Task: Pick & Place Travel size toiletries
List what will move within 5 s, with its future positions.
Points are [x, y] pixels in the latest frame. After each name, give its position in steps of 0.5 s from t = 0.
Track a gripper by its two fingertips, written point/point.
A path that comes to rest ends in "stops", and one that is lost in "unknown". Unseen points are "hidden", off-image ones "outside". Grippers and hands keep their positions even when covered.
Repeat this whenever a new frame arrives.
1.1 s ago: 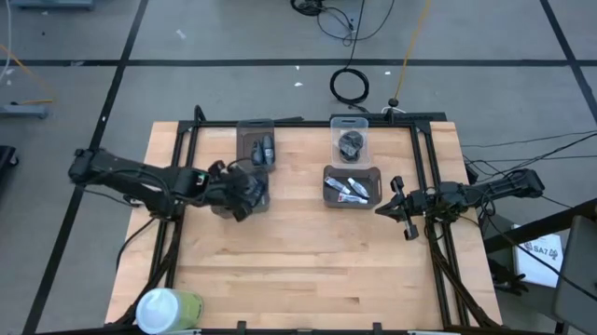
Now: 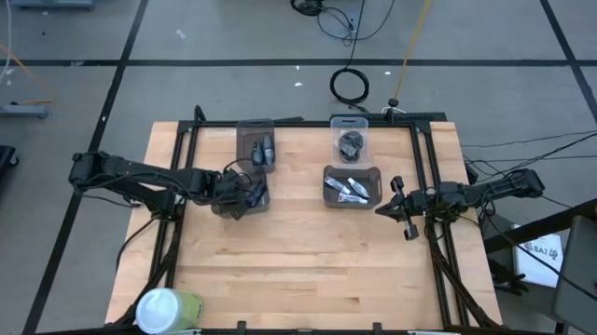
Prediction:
robot's left gripper: [235, 194]/[237, 197] [241, 192]/[249, 199] [212, 168]/[214, 181] [196, 168]/[194, 182] [221, 185]/[219, 200] [232, 190]/[231, 204] stops

